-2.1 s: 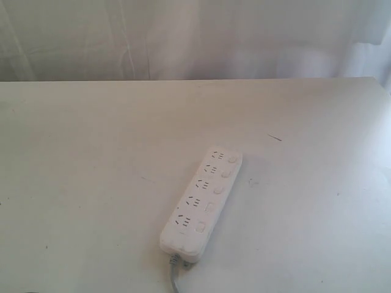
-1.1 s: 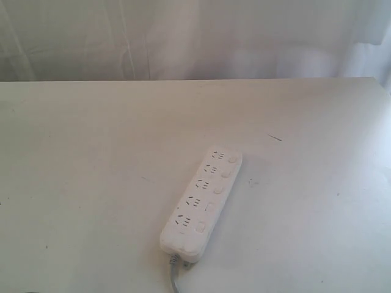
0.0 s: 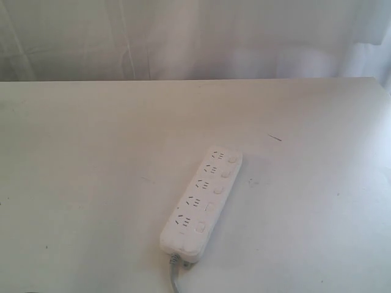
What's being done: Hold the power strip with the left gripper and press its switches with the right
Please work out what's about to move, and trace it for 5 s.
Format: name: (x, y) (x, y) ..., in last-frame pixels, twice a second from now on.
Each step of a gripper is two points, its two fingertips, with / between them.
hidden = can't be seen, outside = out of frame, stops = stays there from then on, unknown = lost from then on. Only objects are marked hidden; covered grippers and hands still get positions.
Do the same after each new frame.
robot's left gripper: outside (11, 14)/(14, 16) (141, 105)/(142, 109) (177, 124)/(178, 126) (210, 110)/(211, 112) (198, 130)/(232, 166) (208, 152)/(250, 183) (204, 149)/(246, 180) (200, 152)/(245, 187) (211, 152)/(260, 181) (218, 147)/(269, 174)

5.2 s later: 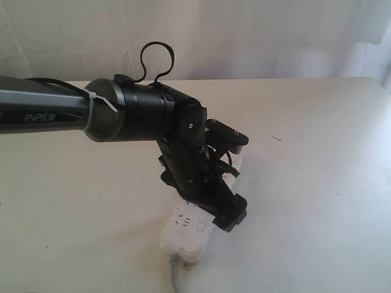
white power strip: (202, 203) (202, 203) (199, 203) (198, 203) (190, 216) (208, 220) (232, 219) (213, 240) (195, 233) (193, 248) (190, 262)
robot's left gripper: (219, 153)/(267, 181) (219, 150)/(266, 180) (196, 169)/(240, 202) (195, 170)/(237, 205) (179, 169)/(192, 213) (189, 172)/(183, 218) (225, 146)/(220, 195) (197, 164)/(189, 213) (171, 163)/(175, 212) (169, 179)/(171, 230) (165, 195)/(161, 245)

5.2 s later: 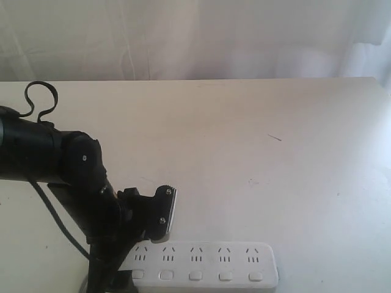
robot's right gripper: outside outside outside outside outside outside (282, 182)/(282, 181) (254, 188)/(254, 188) (212, 194)/(212, 194) (186, 245)/(186, 245) (185, 265)/(185, 265)

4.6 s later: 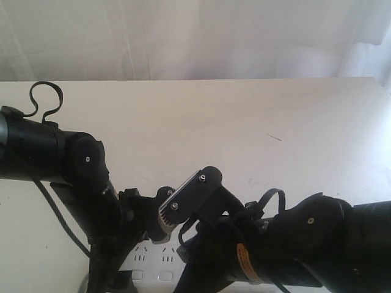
white power strip: (189, 267) (189, 266) (189, 266) (189, 266) (189, 266) (191, 266) (191, 261) (191, 260) stops
robot's right gripper: (180, 251)/(180, 251) (185, 265)/(185, 265) (189, 270)/(189, 270) (188, 275)/(188, 275) (197, 285)/(197, 285) (203, 273)/(203, 273) (221, 261)/(221, 261) (229, 255)/(229, 255) (232, 253)/(232, 253) (225, 250)/(225, 250) (220, 270)/(221, 270)

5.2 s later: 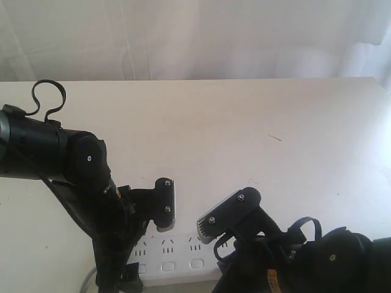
white power strip: (191, 257) (191, 257) (191, 257) (191, 257) (190, 258) (188, 259) (187, 260) (184, 261) stops
robot's left gripper: (160, 196)/(163, 244) (160, 196)/(163, 244) (160, 196)/(163, 244) (160, 196)/(163, 244) (159, 196)/(163, 243) (159, 196)/(162, 244) (159, 197)/(162, 244) (156, 198)/(157, 246) stops
robot's right gripper: (221, 265)/(221, 265) (211, 246)/(211, 246) (217, 255)/(217, 255) (226, 257)/(226, 257) (224, 260)/(224, 260) (217, 273)/(217, 273) (221, 264)/(221, 264) (219, 251)/(219, 251) (251, 256)/(251, 256) (246, 256)/(246, 256) (244, 268)/(244, 268)

